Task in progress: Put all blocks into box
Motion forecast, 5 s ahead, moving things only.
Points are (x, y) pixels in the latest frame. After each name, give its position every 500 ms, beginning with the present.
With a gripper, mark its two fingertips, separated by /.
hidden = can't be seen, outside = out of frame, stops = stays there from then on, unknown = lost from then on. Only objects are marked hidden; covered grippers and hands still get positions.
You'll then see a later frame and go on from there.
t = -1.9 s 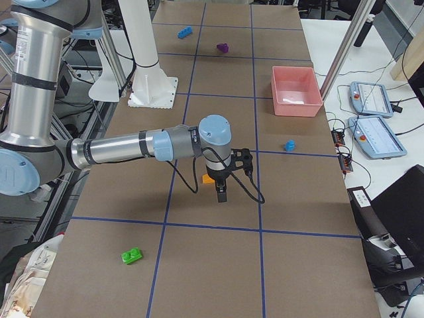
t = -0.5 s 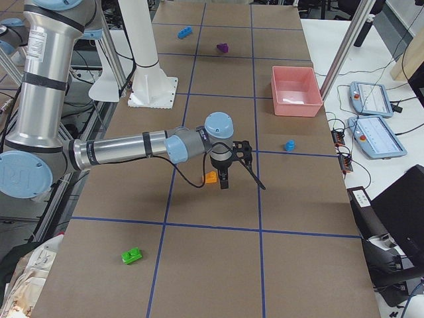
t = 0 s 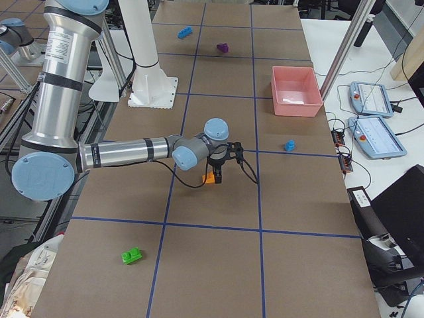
orange block: (209, 178) (209, 178) (210, 178) (215, 172) (237, 147) (257, 127) (278, 107) (295, 92) (290, 100) hidden hidden
robot's left gripper: outside outside outside outside outside outside outside outside outside outside (235, 5)/(230, 8)
robot's right gripper: (215, 164)/(216, 181) (211, 166)/(212, 182) (209, 175)/(210, 182) (216, 167)/(217, 173) (241, 137)/(241, 143) (268, 99)/(268, 105) (289, 84)/(289, 89) (295, 91)/(295, 95) (290, 96)/(290, 100) (289, 92)/(290, 103) (292, 83)/(292, 94)

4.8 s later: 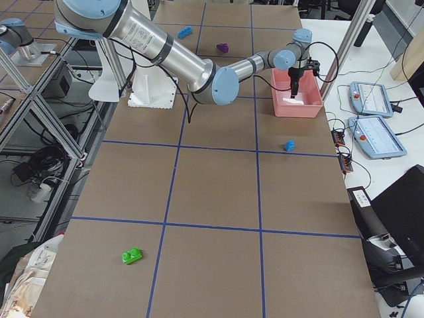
purple block: (223, 48) (223, 48) (223, 48) (223, 48) (223, 48) (223, 48) (224, 47) (234, 49) (256, 53) (278, 58) (286, 65)
robot's left gripper: outside/(231, 3) (234, 12)/(229, 15) (231, 23)/(225, 27) (228, 34)/(221, 38) (225, 41)/(217, 45) (223, 46)/(218, 49) (222, 46)/(220, 48) (226, 49)/(225, 51) (243, 55)/(243, 56) (271, 59)/(272, 61) (292, 59)/(294, 62)
robot's right gripper: (291, 87)/(292, 99) (290, 84)/(290, 96) (274, 98)/(275, 111) (252, 118)/(254, 133) (248, 121)/(250, 137) (248, 122)/(250, 137) (249, 122)/(250, 138) (253, 124)/(255, 139) (264, 124)/(267, 139) (276, 132)/(280, 147) (281, 133)/(285, 148)

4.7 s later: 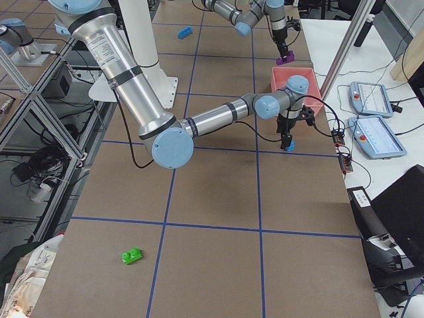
purple block: (286, 59) (287, 67) (288, 76) (289, 82) stops
small blue block: (290, 146) (290, 146) (290, 146) (290, 146) (290, 146) (290, 146) (293, 141) (299, 132) (303, 116) (307, 100) hidden
robot's left gripper: (281, 59)/(282, 61) (294, 59)/(295, 63) (290, 63)/(293, 70) (288, 60)/(288, 68) (274, 49)/(273, 55) (266, 43)/(264, 48) (265, 43)/(263, 48) (261, 41)/(258, 46) (255, 39)/(253, 43) stops
robot's right gripper: (278, 133)/(282, 148) (282, 133)/(286, 147) (283, 134)/(287, 148) (287, 133)/(291, 147) (291, 134)/(297, 148) (288, 137)/(294, 149) (288, 143)/(291, 147) (299, 128)/(299, 133) (309, 97)/(307, 101) (308, 91)/(307, 95) (305, 89)/(304, 99)

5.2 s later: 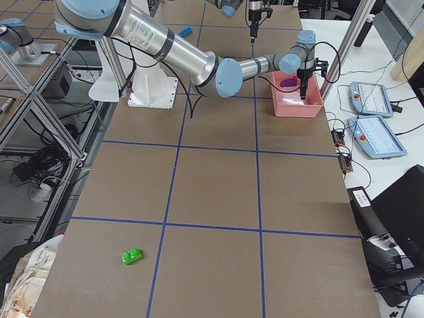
robot's left gripper: (255, 39)/(252, 43) (246, 34)/(243, 38) (230, 23)/(224, 28) (212, 13)/(205, 18) (199, 13)/(195, 18) (195, 14)/(197, 19) (193, 15)/(197, 20) (189, 19)/(193, 25) (188, 25)/(191, 31) (186, 26)/(188, 33) (185, 28)/(186, 32)
robot's right gripper: (305, 88)/(303, 99) (299, 87)/(298, 98) (281, 103)/(280, 116) (258, 118)/(259, 132) (251, 120)/(251, 135) (251, 119)/(251, 134) (251, 118)/(252, 132) (252, 117)/(253, 132) (253, 117)/(254, 131) (253, 116)/(254, 130) (253, 113)/(255, 128)

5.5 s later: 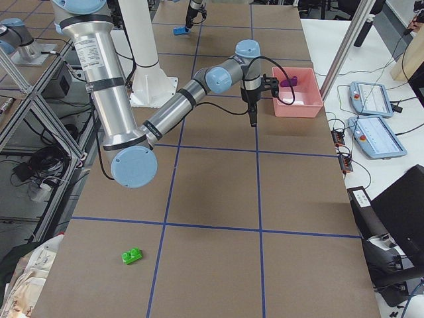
long blue block: (182, 31) (182, 32) (183, 32) (186, 31) (201, 33) (220, 37) (241, 44) (262, 54) (283, 64) (289, 79) (288, 86)
robot's left gripper: (185, 29)/(185, 32) (185, 30)/(185, 32) (186, 31)/(186, 33) (190, 30)/(190, 31) (201, 32)/(202, 33) (224, 33)/(225, 34) (246, 39)/(247, 40) (273, 48)/(274, 50) (290, 57)/(293, 60) (290, 68)/(293, 71) (282, 69)/(289, 77)
robot's right gripper: (253, 112)/(254, 126) (253, 112)/(254, 127) (252, 115)/(252, 129) (238, 123)/(238, 138) (223, 136)/(225, 152) (220, 140)/(222, 155) (220, 141)/(222, 156) (219, 142)/(221, 157) (219, 152)/(222, 169) (211, 166)/(213, 185) (200, 176)/(201, 196)

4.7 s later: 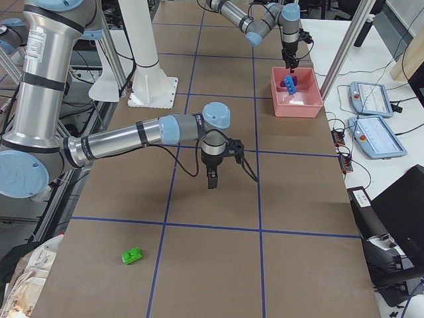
robot's left gripper: (286, 71)/(290, 74) (280, 68)/(287, 76) (266, 57)/(268, 66) (252, 42)/(249, 50) (249, 37)/(245, 45) stops
robot's right gripper: (207, 170)/(209, 189) (195, 179)/(196, 199) (175, 195)/(174, 217) (150, 221)/(151, 243) (132, 240)/(134, 263) (128, 245)/(130, 268) (135, 243)/(136, 257) (138, 244)/(139, 258) (137, 248)/(138, 259) (136, 253)/(137, 262) (141, 253)/(142, 262)

